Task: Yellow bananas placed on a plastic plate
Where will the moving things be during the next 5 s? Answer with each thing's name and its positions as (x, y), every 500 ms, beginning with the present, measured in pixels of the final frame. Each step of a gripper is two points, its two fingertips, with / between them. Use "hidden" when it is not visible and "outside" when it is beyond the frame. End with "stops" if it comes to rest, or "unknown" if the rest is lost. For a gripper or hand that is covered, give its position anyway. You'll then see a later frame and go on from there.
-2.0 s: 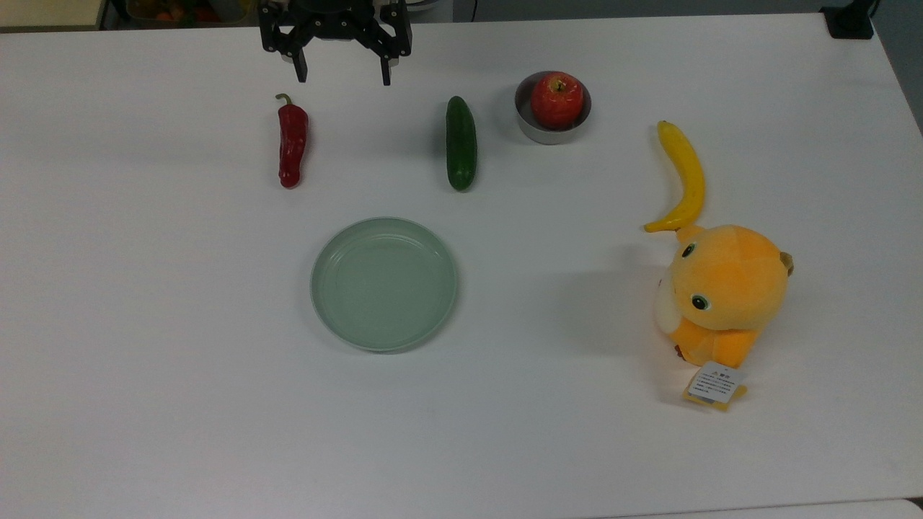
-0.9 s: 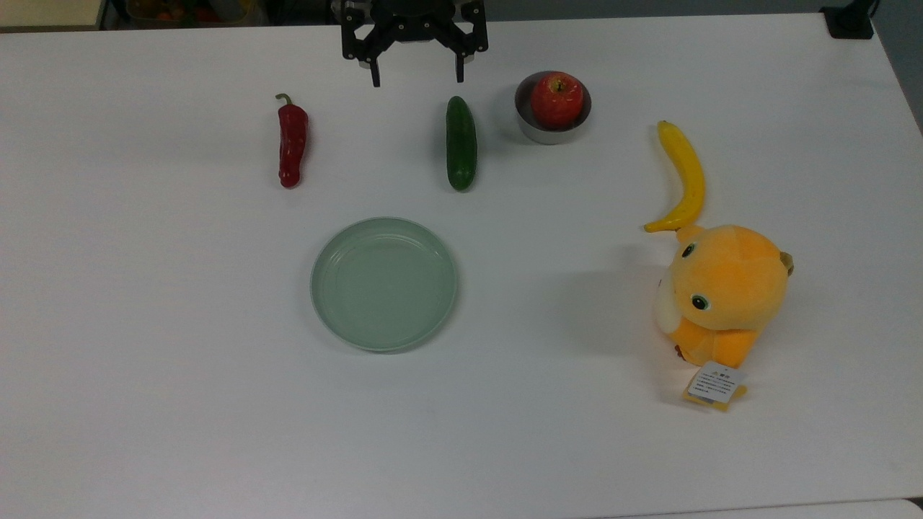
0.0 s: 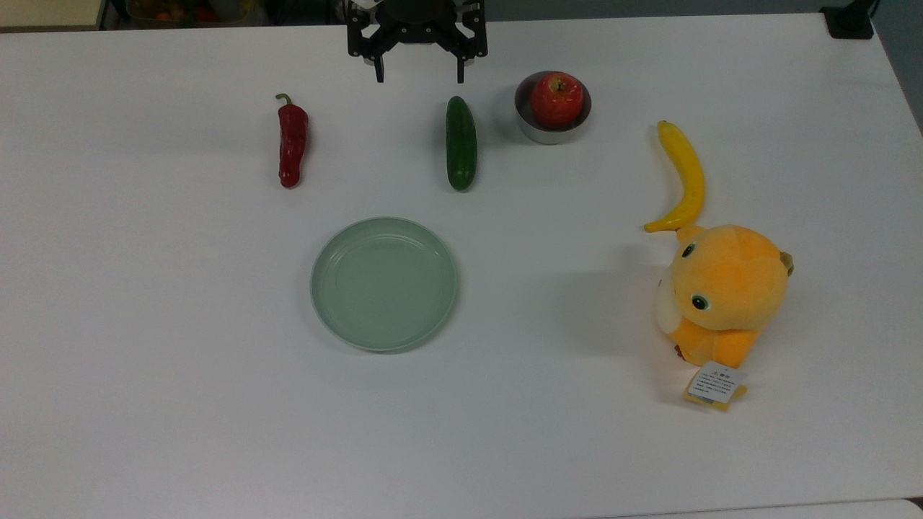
gripper: (384, 77)/(457, 78) (377, 77)/(449, 79) (377, 78)/(448, 80) (414, 80)/(485, 88) (510, 89)/(579, 101) (600, 96)/(671, 102) (637, 118)/(706, 122) (657, 141)/(720, 145) (666, 150)/(727, 152) (661, 170)/(719, 171) (678, 181)/(695, 181)

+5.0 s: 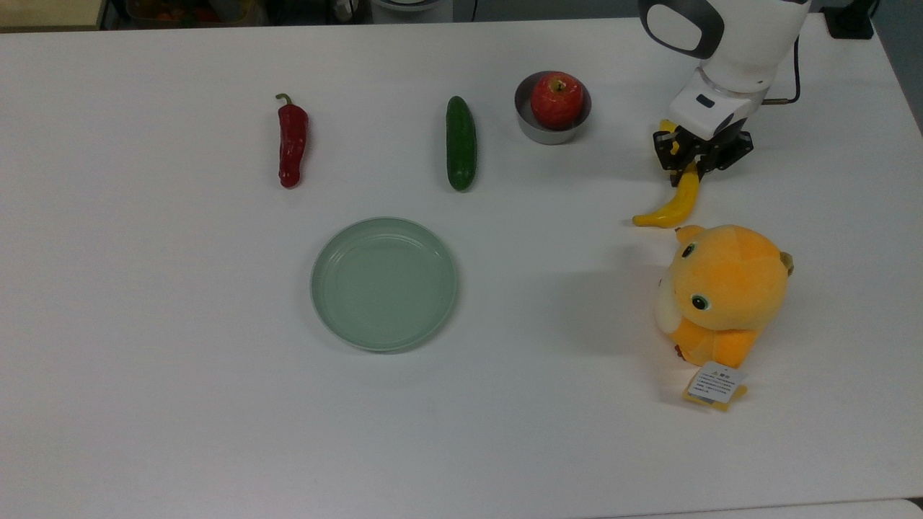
yellow banana: (685, 182) (672, 193) (612, 223) (537, 258) (462, 284) (410, 294) (402, 303) stops
gripper: (678, 181)/(695, 181) (671, 191)/(688, 191) (605, 221)/(623, 224) (531, 253)/(549, 258) (456, 284)/(475, 290) (408, 289)/(426, 296) (392, 281)/(433, 298) (374, 245)/(435, 274) (382, 150)/(450, 174) (371, 123)/(443, 140) (370, 104)/(443, 117)

